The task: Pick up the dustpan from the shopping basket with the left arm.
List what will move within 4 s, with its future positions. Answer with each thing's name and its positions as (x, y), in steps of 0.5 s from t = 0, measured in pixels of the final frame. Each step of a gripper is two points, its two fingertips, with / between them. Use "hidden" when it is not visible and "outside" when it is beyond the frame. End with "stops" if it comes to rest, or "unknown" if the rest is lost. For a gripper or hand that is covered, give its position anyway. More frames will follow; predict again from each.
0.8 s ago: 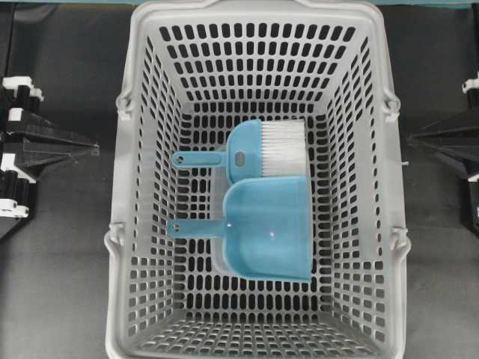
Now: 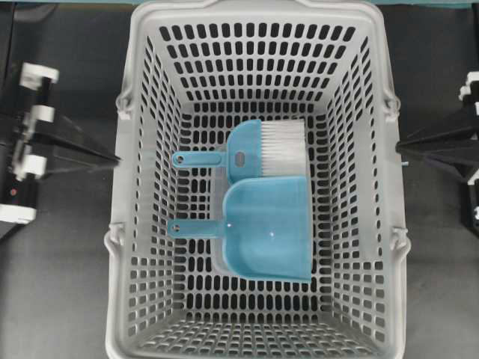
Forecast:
blue dustpan: (254, 228) (254, 228) (254, 228) (254, 228) (255, 228) (269, 211) (263, 181) stops
left gripper: (120, 159)/(118, 164) (153, 177)/(150, 192) (185, 195)/(181, 221) (212, 211)/(207, 241) (210, 216)/(209, 228) (212, 191)/(208, 207) (206, 180)/(207, 198) stops
right gripper: (397, 144)/(397, 150) (397, 136)/(399, 157) (398, 128)/(402, 163) (399, 121)/(404, 169) (400, 123)/(406, 171) (403, 125)/(409, 172) stops

